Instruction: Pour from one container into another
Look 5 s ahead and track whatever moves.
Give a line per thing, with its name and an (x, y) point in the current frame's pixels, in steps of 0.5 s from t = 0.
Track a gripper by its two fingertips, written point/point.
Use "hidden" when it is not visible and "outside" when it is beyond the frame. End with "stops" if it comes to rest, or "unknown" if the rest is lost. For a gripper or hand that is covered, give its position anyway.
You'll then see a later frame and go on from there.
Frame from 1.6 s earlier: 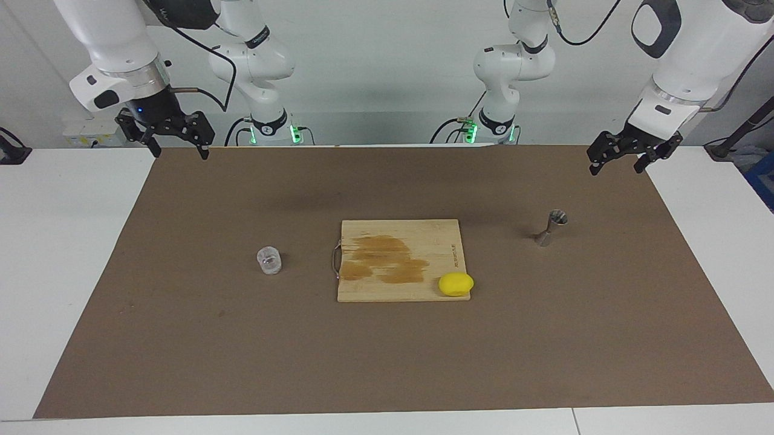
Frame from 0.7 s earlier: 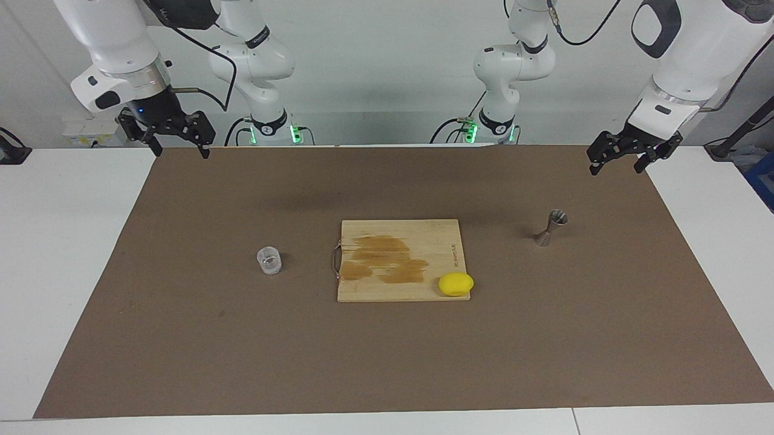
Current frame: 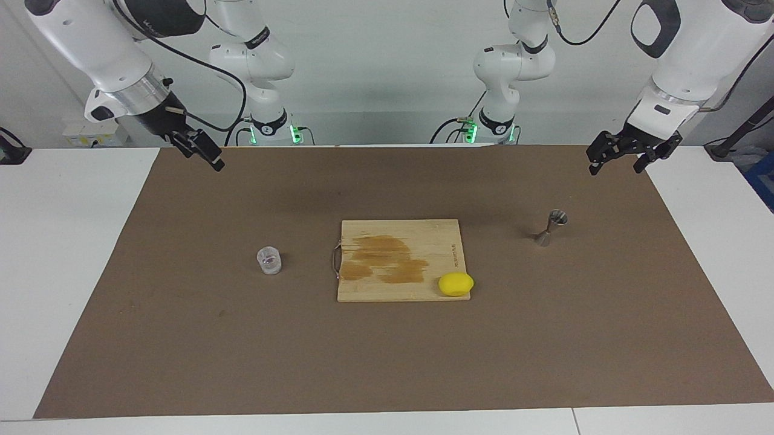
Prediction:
robot's left gripper: (596, 171)/(637, 169) (592, 181)/(631, 177) (579, 190)/(615, 186) (555, 187)/(591, 185) (547, 186)/(584, 186) (551, 180)/(584, 192) (563, 188)/(590, 210) (573, 188)/(597, 216) (570, 186)/(586, 219) (572, 189)/(586, 221) (562, 195)/(575, 225)
robot's right gripper: (194, 156)/(221, 168) (211, 182)/(220, 201) (208, 208)/(208, 230) (226, 216)/(220, 240) (245, 223)/(236, 255) (255, 233)/(249, 264) (258, 241)/(250, 273) (271, 246)/(264, 277) (275, 246)/(269, 277) (276, 248)/(270, 279) (279, 251)/(274, 278)

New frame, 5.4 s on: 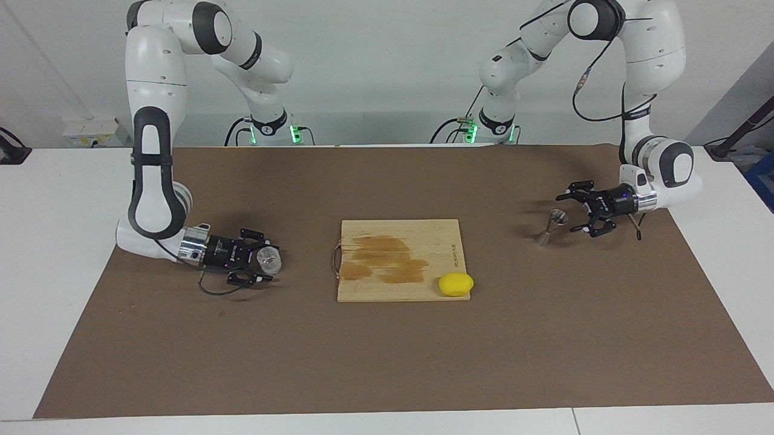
robot's left gripper: (558, 200)/(572, 229) (550, 201)/(563, 230) (546, 202)/(560, 230) (545, 202)/(558, 230) (544, 203)/(557, 229) (542, 204)/(555, 230) (537, 204)/(550, 230) (537, 207)/(547, 228) (539, 215)/(543, 222) (538, 215)/(542, 221) (528, 215)/(531, 223)

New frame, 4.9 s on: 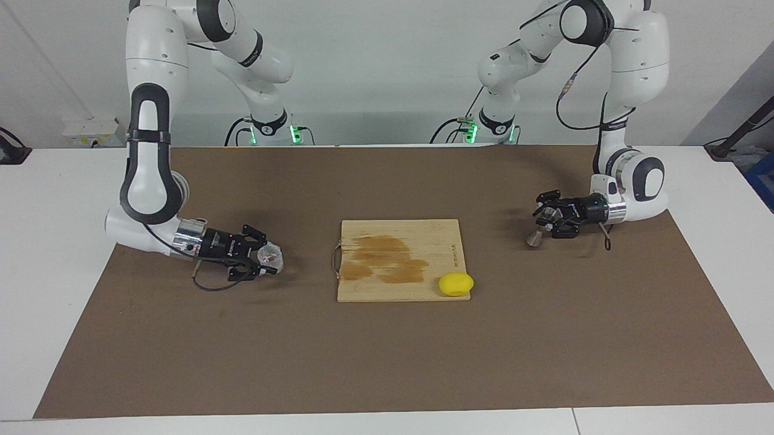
metal jigger: (543, 226) (521, 225) (498, 223) (457, 223) (419, 224) (396, 227) (390, 231) (386, 237) (385, 242) stops
robot's left gripper: (531, 215)/(535, 222) (513, 212)/(515, 220) (486, 210)/(489, 218) (436, 215)/(438, 223) (399, 217)/(401, 225) (377, 219)/(380, 227) (370, 223)/(373, 231) (364, 233)/(367, 241) (364, 235)/(367, 243) (364, 236)/(367, 244) (364, 227)/(375, 251)

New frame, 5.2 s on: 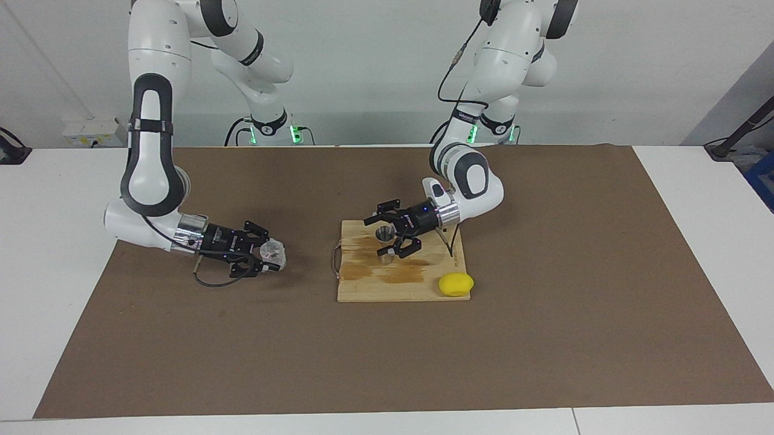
small clear glass: (272, 254) (277, 251) (290, 248) (306, 245) (319, 242) (317, 243) (320, 242) (332, 238) (353, 230) (367, 224) (363, 221)
robot's left gripper: (365, 225)/(378, 253) (371, 226)/(384, 255) (384, 231)/(400, 260) (392, 232)/(408, 261) (386, 228)/(400, 258) (380, 223)/(393, 252) (383, 218)/(395, 246) (410, 212)/(423, 239) (460, 206)/(473, 232) (512, 193)/(525, 218) (555, 182)/(566, 208)
robot's right gripper: (284, 250)/(281, 267) (289, 248)/(285, 265) (298, 243)/(294, 261) (319, 240)/(315, 258) (331, 239)/(327, 257) (327, 240)/(323, 258) (329, 239)/(325, 257) (344, 238)/(340, 256) (362, 231)/(360, 247) (372, 223)/(371, 239) (365, 219)/(364, 236)

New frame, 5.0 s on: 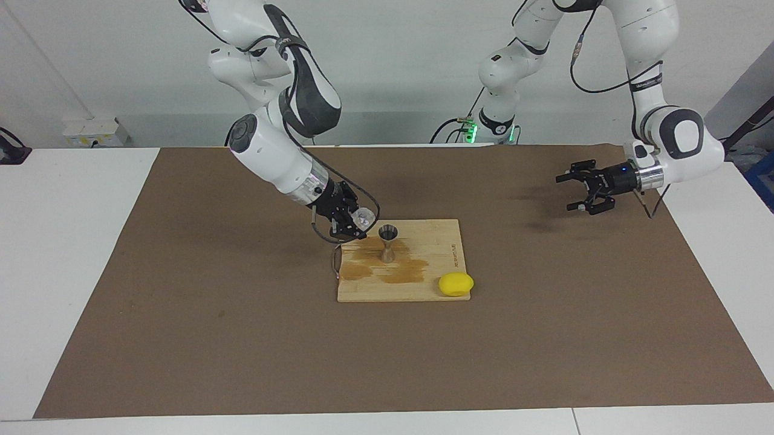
robot's left gripper: (557, 182)/(568, 207) (592, 168)/(603, 196) (609, 155)/(623, 185) (602, 136)/(625, 166) (599, 132)/(634, 154) (608, 134)/(647, 146) (604, 139)/(640, 141) (607, 140)/(642, 141) (598, 143)/(638, 144) (595, 156)/(635, 157) (598, 164)/(638, 165)

